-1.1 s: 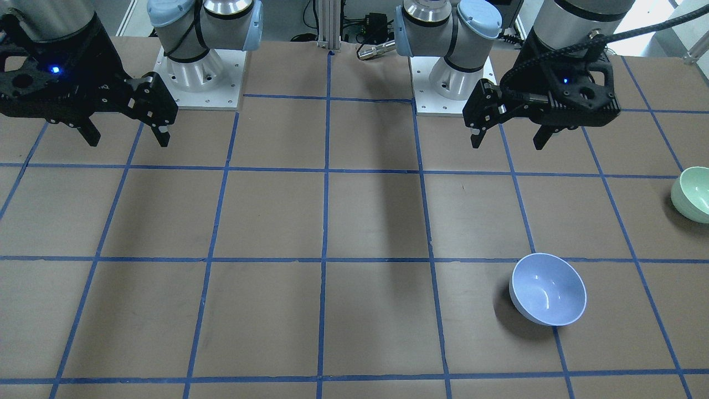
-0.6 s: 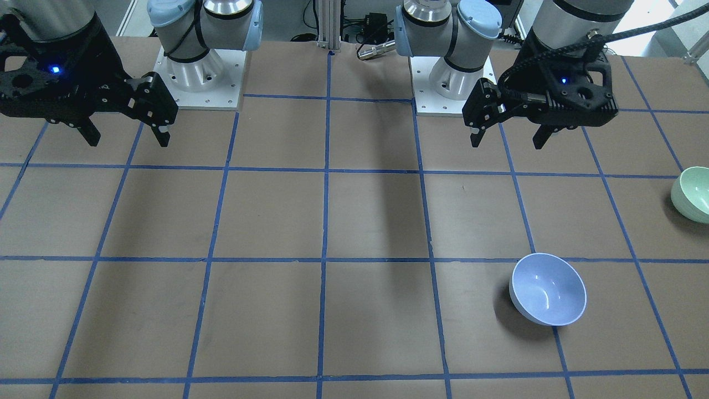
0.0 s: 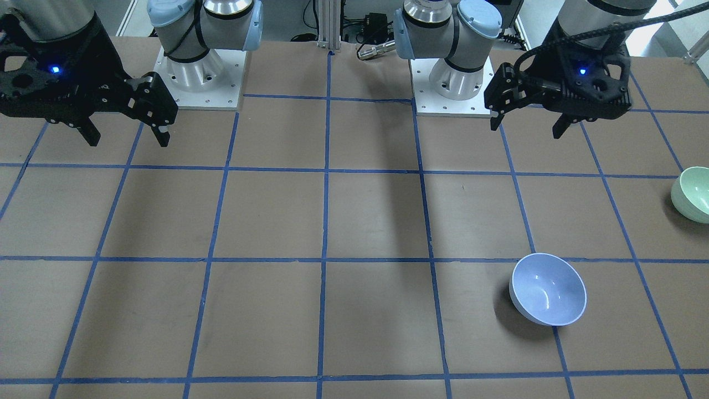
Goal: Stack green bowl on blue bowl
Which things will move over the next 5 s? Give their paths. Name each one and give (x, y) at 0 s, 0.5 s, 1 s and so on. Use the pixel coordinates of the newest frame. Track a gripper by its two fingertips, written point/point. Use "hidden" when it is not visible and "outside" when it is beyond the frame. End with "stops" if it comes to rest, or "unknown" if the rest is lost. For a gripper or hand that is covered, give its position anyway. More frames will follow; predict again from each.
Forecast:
robot's left gripper: (552, 135)/(495, 127) (646, 137)/(592, 117) (705, 155)/(664, 126) outside/(692, 146) outside/(701, 149) (704, 187)/(690, 159) (690, 194)/(677, 167) (686, 198)/(675, 174) (680, 190)/(677, 184) (689, 184)/(689, 184) outside

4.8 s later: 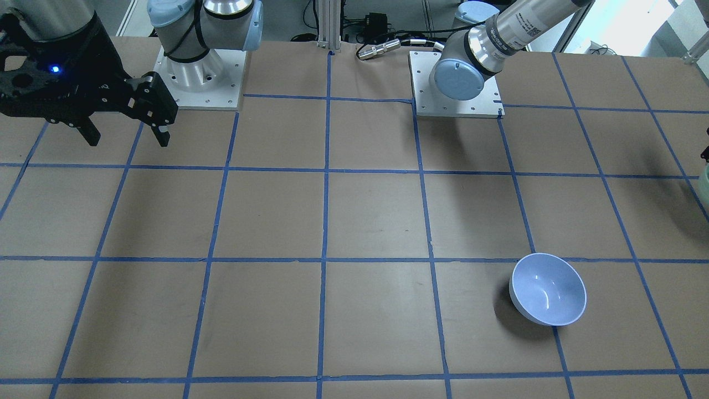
green bowl: (708, 191) (708, 210) (703, 231) (617, 260) (580, 274) (562, 282) (552, 286) stops
robot's left gripper: (704, 183)/(704, 183) outside (673, 220)/(673, 220) (579, 241)/(579, 241) (547, 250)/(547, 250) (541, 256)/(541, 256) (544, 268)/(541, 247) (564, 260)/(555, 219) (590, 194)/(562, 151) (553, 161)/(505, 129) (518, 155)/(464, 145)

